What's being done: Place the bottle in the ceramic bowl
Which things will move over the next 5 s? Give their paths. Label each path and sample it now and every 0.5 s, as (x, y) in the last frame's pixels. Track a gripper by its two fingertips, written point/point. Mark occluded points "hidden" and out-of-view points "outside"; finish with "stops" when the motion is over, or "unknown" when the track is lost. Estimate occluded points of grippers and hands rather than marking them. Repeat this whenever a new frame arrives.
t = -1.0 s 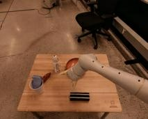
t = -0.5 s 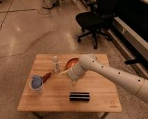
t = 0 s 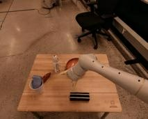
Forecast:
robot's right gripper: (69, 88)/(58, 75) (69, 88)/(58, 75) (69, 88)/(58, 75) (73, 81)/(62, 70) (76, 71)/(64, 62) (74, 65)/(61, 57) (68, 61)/(54, 54) (64, 60)/(49, 56) (60, 59)/(45, 57) (55, 59)/(49, 58) (54, 58)/(53, 58)

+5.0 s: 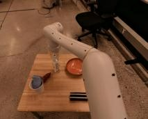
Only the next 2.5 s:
clear plastic bottle: (56, 63) (58, 57) (65, 52) (75, 55) (77, 61) (77, 63)
robot's right gripper: (54, 58)/(53, 58) (55, 52)/(54, 52) (63, 47)/(62, 46) (74, 49)/(73, 48) (80, 58)/(71, 54) (82, 60)/(68, 54)

